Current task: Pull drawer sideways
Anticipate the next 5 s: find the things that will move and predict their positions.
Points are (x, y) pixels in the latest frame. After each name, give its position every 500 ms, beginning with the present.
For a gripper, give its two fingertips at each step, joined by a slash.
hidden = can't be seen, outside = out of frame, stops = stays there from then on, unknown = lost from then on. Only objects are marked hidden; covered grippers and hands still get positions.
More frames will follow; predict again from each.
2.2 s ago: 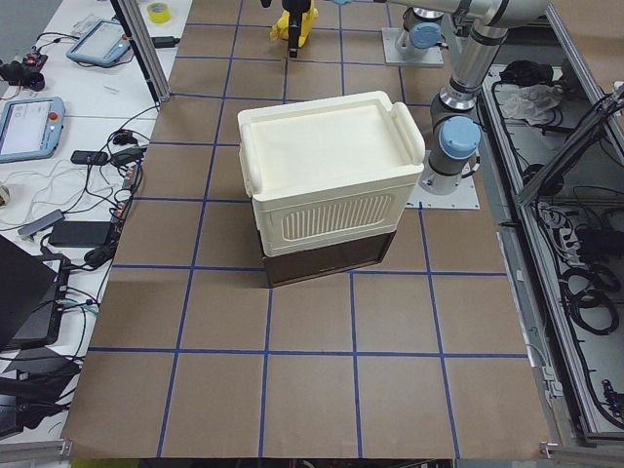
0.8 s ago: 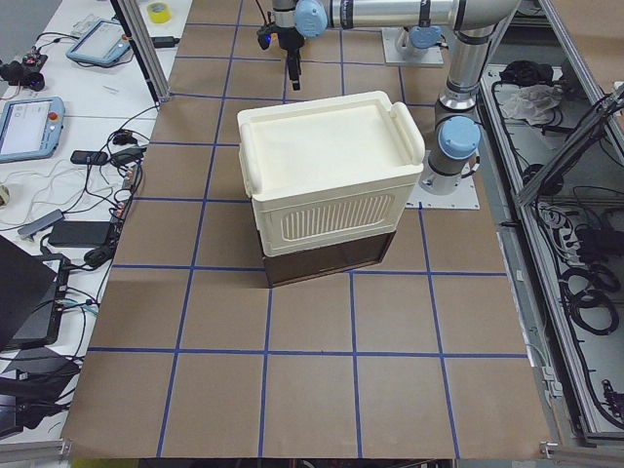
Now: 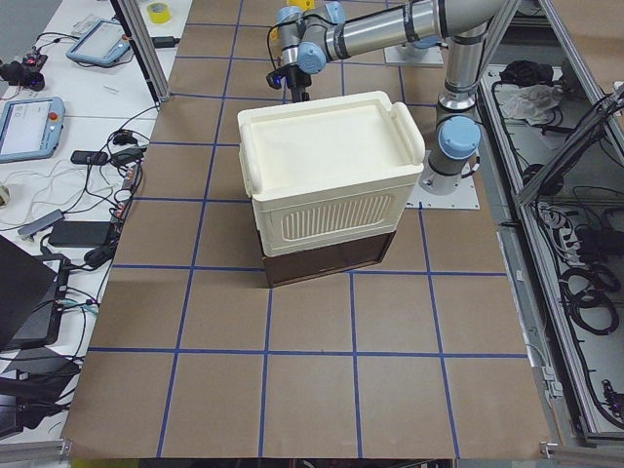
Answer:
black robot gripper: (301, 121)/(300, 116) (302, 135)/(301, 130) (303, 150)/(302, 145) (304, 162)/(303, 156) (305, 164)/(304, 158) (305, 164)/(304, 158) (305, 163)/(304, 158) (305, 163)/(304, 158) (305, 162)/(304, 158) stops

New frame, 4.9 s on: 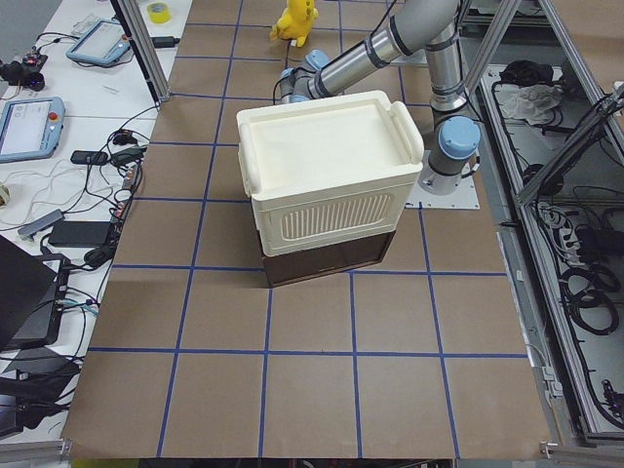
black robot gripper: (305, 158)/(304, 154) (305, 156)/(304, 152) (305, 154)/(304, 151) (304, 153)/(303, 149) (303, 151)/(302, 147) (303, 150)/(302, 146) (302, 150)/(301, 146) stops

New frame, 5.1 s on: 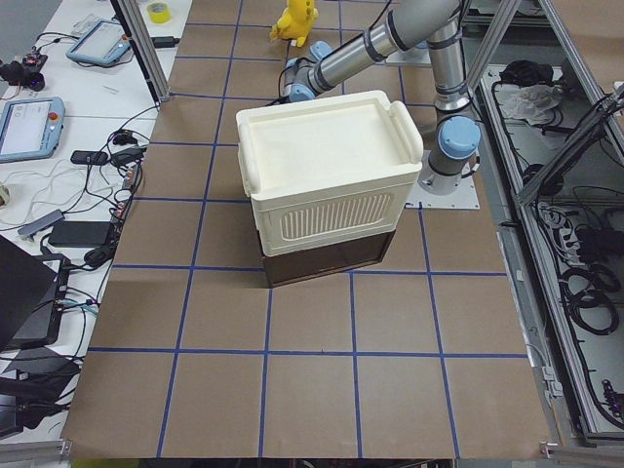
black robot gripper: (300, 145)/(299, 141) (299, 144)/(298, 140) (299, 142)/(298, 138) (298, 140)/(297, 137) (297, 139)/(296, 135) (297, 138)/(296, 133) (296, 133)/(295, 128) (294, 126)/(293, 121) (297, 102)/(296, 98) (299, 78)/(299, 74) (303, 65)/(303, 61)

